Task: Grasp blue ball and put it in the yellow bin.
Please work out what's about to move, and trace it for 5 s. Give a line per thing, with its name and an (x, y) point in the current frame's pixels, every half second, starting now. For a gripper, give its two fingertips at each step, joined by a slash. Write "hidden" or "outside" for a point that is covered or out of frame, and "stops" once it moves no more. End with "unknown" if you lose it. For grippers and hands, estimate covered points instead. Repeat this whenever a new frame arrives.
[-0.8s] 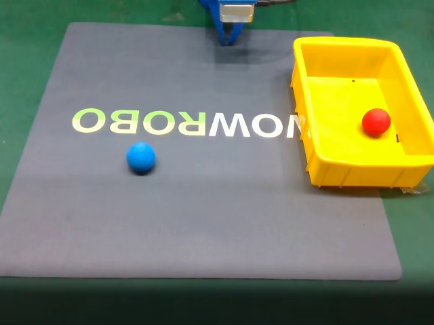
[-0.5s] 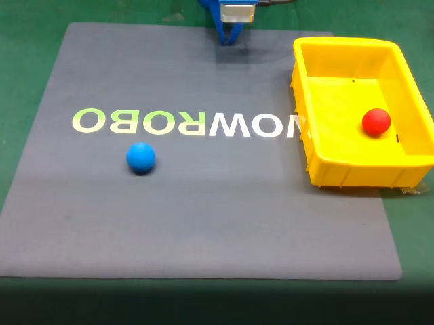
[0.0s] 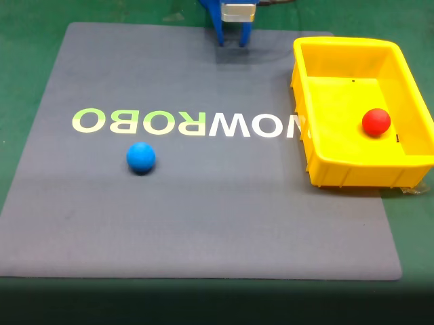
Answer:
blue ball: (141, 157) (141, 157) (141, 157) (141, 157) (141, 157) (141, 157) (141, 157) (136, 156) (129, 142) (195, 100) (302, 57)
blue robot gripper: (222, 45)/(242, 46) (193, 49)/(227, 53) (164, 53)/(213, 60) (139, 80)/(193, 88) (124, 113)/(176, 121) (123, 133)/(169, 140) (122, 153)/(162, 159) (121, 164)/(151, 169) (117, 151)/(143, 156) (181, 111)/(210, 115) (288, 71)/(316, 70)

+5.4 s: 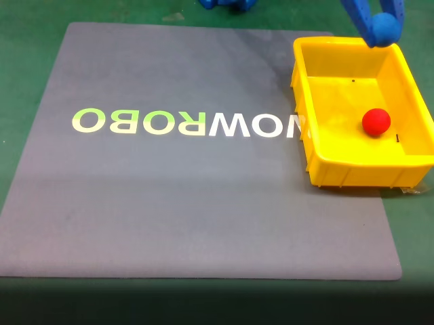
blue ball: (384, 30) (388, 29) (350, 95) (313, 85) (324, 95) (341, 102) (357, 104) (361, 104) stops
blue robot gripper: (372, 47)/(397, 40) (375, 46)/(401, 39) (366, 49)/(417, 29) (344, 41)/(389, 23) (272, 16)/(280, 15) (221, 39)/(225, 39) (217, 45)/(223, 45) stops

